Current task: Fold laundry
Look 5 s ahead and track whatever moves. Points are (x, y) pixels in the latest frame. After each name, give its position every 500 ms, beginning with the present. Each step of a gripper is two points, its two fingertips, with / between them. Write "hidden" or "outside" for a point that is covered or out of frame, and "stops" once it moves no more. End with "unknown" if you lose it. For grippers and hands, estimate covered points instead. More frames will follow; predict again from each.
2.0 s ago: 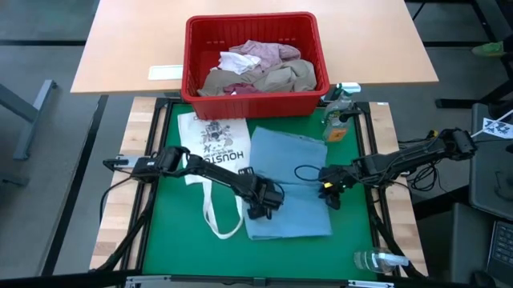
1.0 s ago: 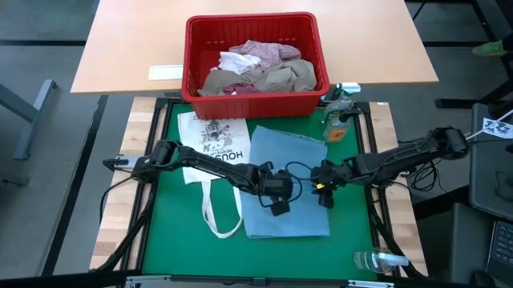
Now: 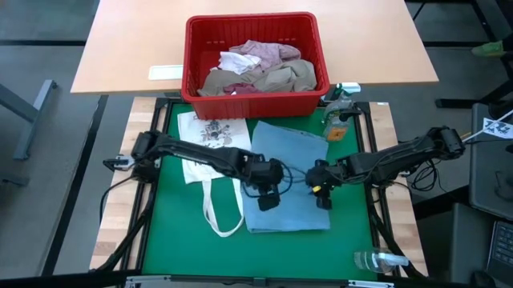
robot's left gripper: (275, 188)/(275, 188) (270, 219)/(270, 219) (262, 226)/(262, 226) (258, 230)/(258, 231) (252, 230)/(252, 230) (254, 232)/(254, 232) (251, 232)/(251, 232) (258, 236)/(258, 237) (259, 231)/(260, 237) stops
robot's right gripper: (310, 193)/(310, 187) (313, 218)/(311, 212) (312, 222)/(310, 215) (313, 222)/(312, 215) (315, 226)/(313, 220) (319, 223)/(317, 216) (319, 223)/(318, 216) (322, 226)/(320, 220) (327, 235)/(324, 227) (326, 237)/(322, 222) (322, 234)/(318, 219)

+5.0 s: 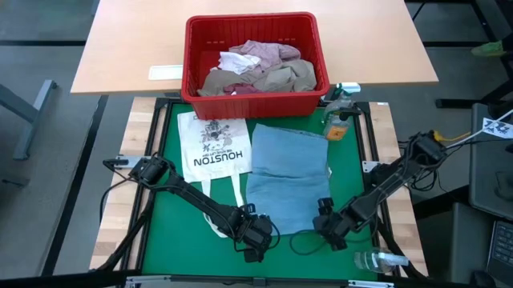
folded blue jeans: (289, 181) (289, 181) (289, 181) (289, 181) (288, 185) (292, 197) (296, 205) (299, 192) (309, 176) (309, 167) (312, 161)
robot's left gripper: (259, 229)/(260, 240) (257, 235)/(257, 246) (253, 230)/(253, 240) (255, 227)/(255, 237) (257, 239)/(257, 240) (261, 250)/(261, 251) (268, 245)/(268, 245) (265, 215)/(266, 216) (269, 178)/(269, 178) (271, 153)/(271, 153) (281, 140)/(281, 140)
robot's right gripper: (322, 234)/(318, 219) (320, 225)/(319, 219) (320, 224)/(319, 220) (319, 224)/(319, 221) (323, 227)/(322, 225) (335, 234)/(334, 231) (343, 242)/(342, 238) (343, 220)/(342, 217) (341, 191)/(341, 189) (339, 174)/(340, 172) (342, 165)/(343, 163)

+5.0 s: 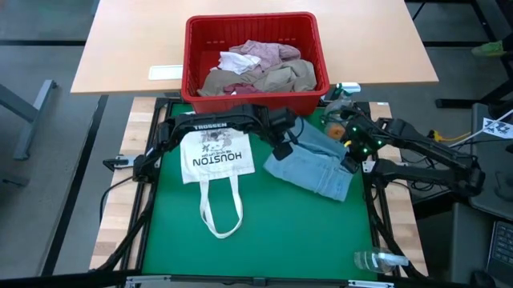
folded blue jeans: (312, 161) (312, 159) (314, 155) (318, 153) (320, 153) (320, 154) (320, 154) (320, 154) (319, 154) (316, 154) (312, 159)
robot's left gripper: (281, 140)/(281, 140) (286, 136)/(286, 136) (290, 133)/(290, 133) (293, 129)/(293, 129) (295, 125)/(295, 126) (294, 120)/(296, 122) (295, 114)/(299, 120) (307, 120)/(309, 126) (298, 154)/(299, 159) (299, 151)/(301, 156) (290, 162)/(292, 166)
robot's right gripper: (342, 165)/(343, 163) (343, 162)/(345, 160) (346, 155)/(348, 154) (351, 150)/(352, 149) (352, 153)/(354, 152) (352, 154)/(354, 152) (352, 154)/(354, 152) (352, 154)/(355, 151) (350, 155)/(357, 150) (350, 156)/(356, 150) (348, 159)/(354, 153)

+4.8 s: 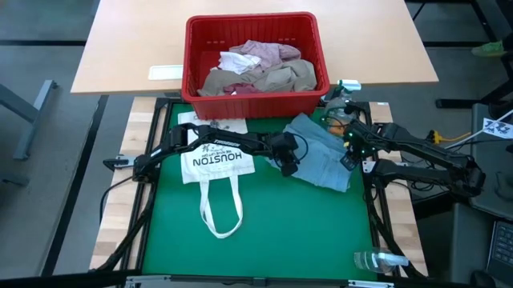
folded blue jeans: (313, 154) (310, 166) (310, 178) stops
robot's left gripper: (290, 157)/(292, 162) (288, 173)/(290, 178) (297, 188)/(299, 193) (297, 166)/(299, 172) (276, 156)/(277, 161) stops
robot's right gripper: (348, 158)/(354, 152) (347, 159)/(353, 153) (345, 159)/(350, 153) (345, 162)/(349, 156) (343, 162)/(347, 156) (338, 162)/(341, 156) (337, 168)/(340, 160) (339, 173)/(342, 164) (340, 175)/(342, 170) stops

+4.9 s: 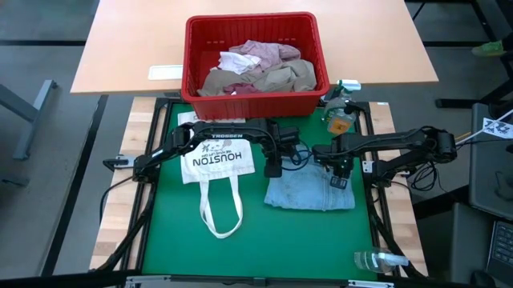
folded blue jeans: (310, 178) (311, 179) (311, 179) (311, 179) (311, 179) (310, 178) (310, 177) (314, 170) (319, 161) (320, 156) (321, 154)
robot's left gripper: (278, 159)/(278, 165) (278, 159)/(278, 165) (278, 159)/(278, 165) (278, 158)/(278, 164) (278, 158)/(278, 164) (276, 162)/(276, 167) (278, 159)/(278, 159) (289, 143)/(289, 143) (308, 126)/(308, 126) (311, 118)/(311, 118) (305, 116)/(305, 116)
robot's right gripper: (343, 175)/(344, 170) (349, 173)/(352, 166) (341, 179)/(343, 173) (343, 178)/(345, 171) (340, 177)/(342, 173) (341, 176)/(341, 176) (343, 174)/(343, 174) (354, 167)/(354, 167) (360, 161)/(360, 161) (365, 160)/(365, 160) (365, 154)/(365, 154)

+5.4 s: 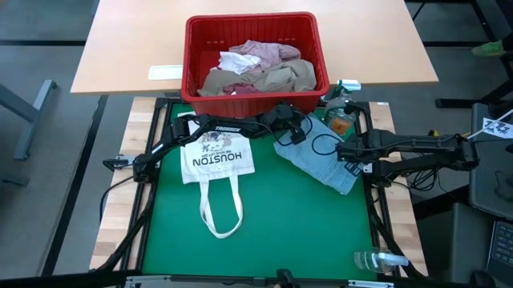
folded blue jeans: (321, 153) (320, 154) (319, 154) (319, 154) (319, 154) (319, 154) (319, 154) (319, 154) (317, 176) (319, 188) (320, 190)
robot's left gripper: (305, 114)/(305, 116) (306, 114)/(308, 119) (300, 108)/(303, 113) (308, 120)/(310, 124) (297, 141)/(299, 146) (290, 149)/(292, 154) (290, 152)/(292, 156) (270, 158)/(271, 163) (266, 167)/(267, 172) (265, 181)/(266, 187) (261, 207)/(262, 212)
robot's right gripper: (365, 154)/(365, 154) (364, 154)/(367, 151) (363, 154)/(367, 149) (363, 156)/(367, 152) (362, 159)/(367, 154) (340, 163)/(344, 158) (322, 152)/(326, 148) (319, 161)/(322, 156) (317, 184)/(318, 178) (315, 196)/(314, 189) (303, 183)/(302, 176)

